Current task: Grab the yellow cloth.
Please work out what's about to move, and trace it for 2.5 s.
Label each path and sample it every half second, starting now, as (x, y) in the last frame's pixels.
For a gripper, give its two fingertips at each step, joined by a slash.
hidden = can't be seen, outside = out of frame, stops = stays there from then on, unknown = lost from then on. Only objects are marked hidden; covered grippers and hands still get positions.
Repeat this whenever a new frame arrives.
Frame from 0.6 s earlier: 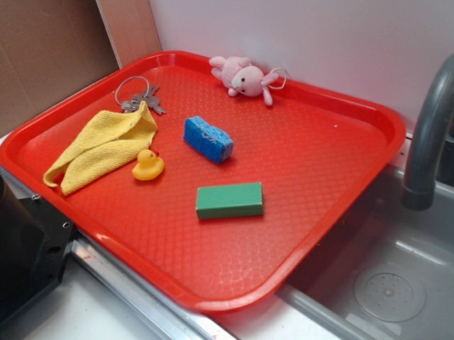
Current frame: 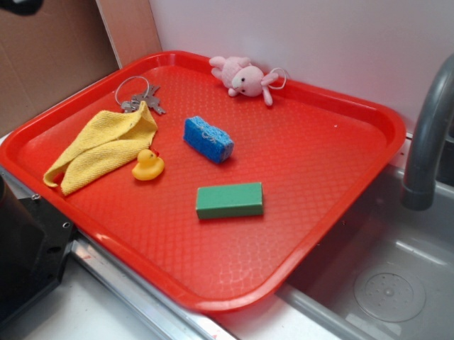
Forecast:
yellow cloth: (105, 147) (105, 147) (105, 147) (104, 149) (104, 149) (105, 116)
black robot gripper: (0, 12)/(26, 11) (25, 45)/(68, 47) (58, 102)/(104, 107) (66, 142)/(108, 150) (79, 148)/(103, 156) (84, 108)/(102, 118)

